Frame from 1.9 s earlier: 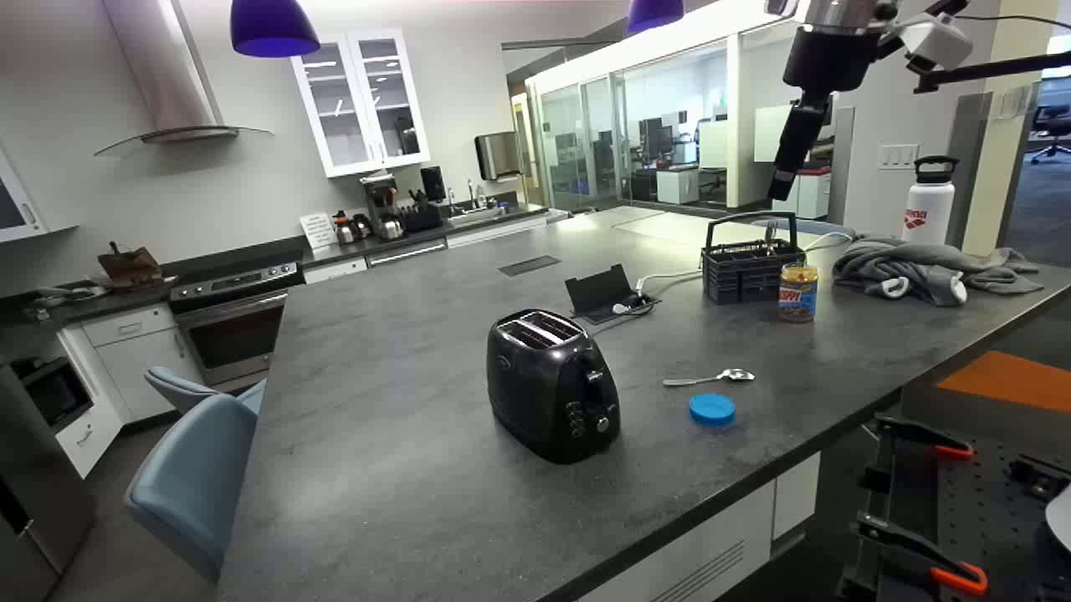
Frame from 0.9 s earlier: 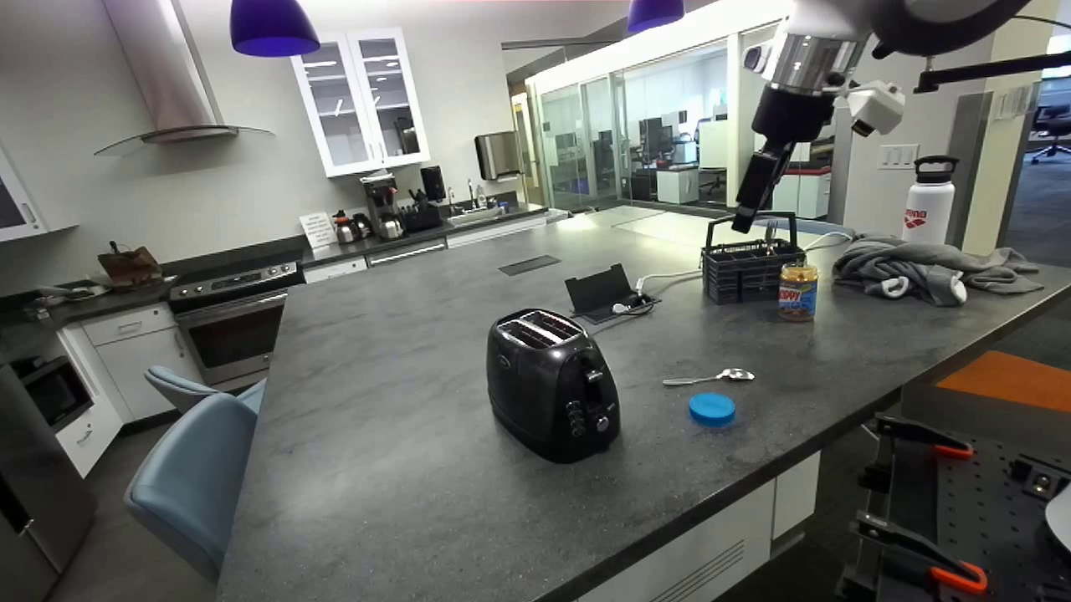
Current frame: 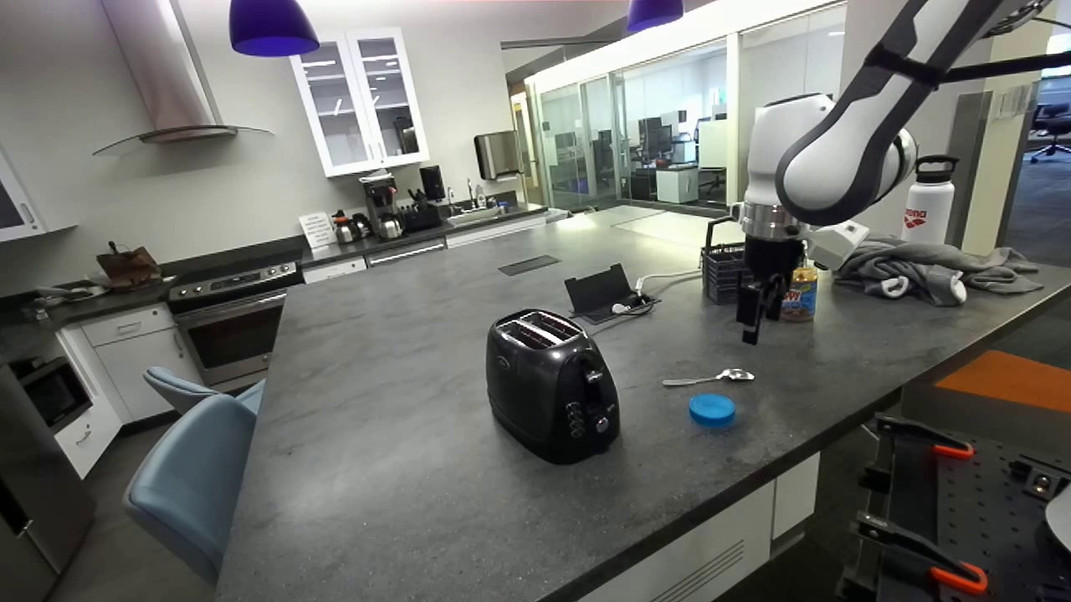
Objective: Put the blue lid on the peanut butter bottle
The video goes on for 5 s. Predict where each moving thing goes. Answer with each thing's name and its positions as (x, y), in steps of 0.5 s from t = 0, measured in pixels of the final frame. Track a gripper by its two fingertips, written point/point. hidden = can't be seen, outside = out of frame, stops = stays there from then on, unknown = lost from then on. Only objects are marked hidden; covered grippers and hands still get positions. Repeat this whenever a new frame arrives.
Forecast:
blue lid: (711, 410) (711, 410) (711, 410) (711, 410) (711, 410) (711, 410) (711, 410) (714, 397) (741, 340) (772, 280) (775, 270)
gripper: (770, 319)/(750, 341) (768, 321)/(748, 343) (751, 345)/(729, 367) (739, 369)/(713, 392) (731, 380)/(705, 404) (728, 388)/(702, 412) (724, 394)/(700, 417) (721, 395)/(699, 415) (747, 332)/(723, 349) (783, 276)/(752, 287) (786, 269)/(754, 279)

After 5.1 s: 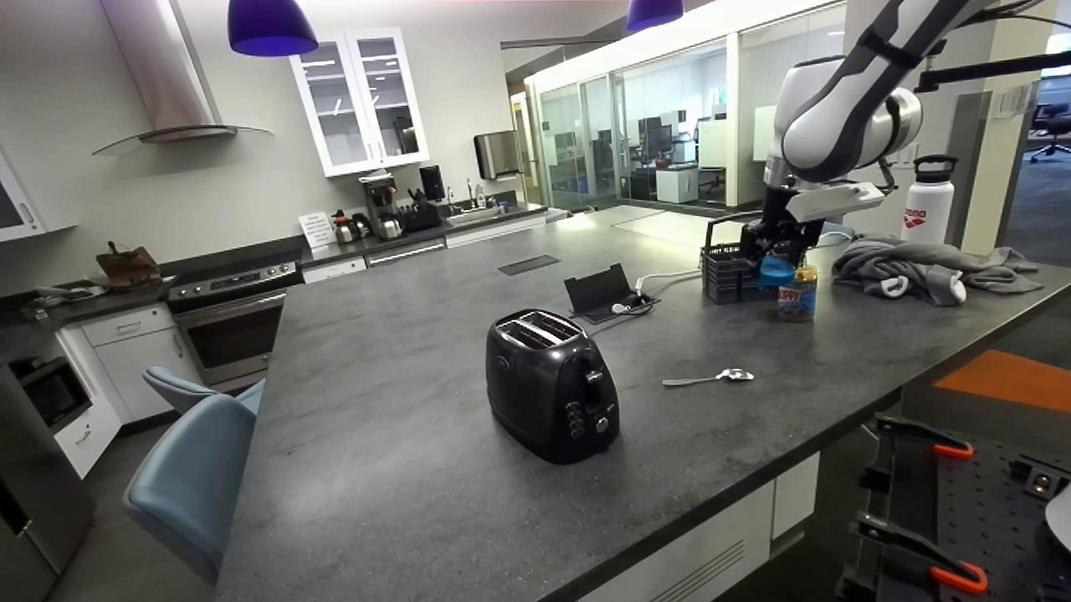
blue lid: (776, 268) (794, 235) (803, 229) (800, 245) (798, 254) (797, 258) (797, 262) stops
gripper: (788, 268)/(755, 276) (811, 233)/(774, 237) (821, 229)/(784, 232) (820, 246)/(784, 248) (817, 255)/(781, 257) stops

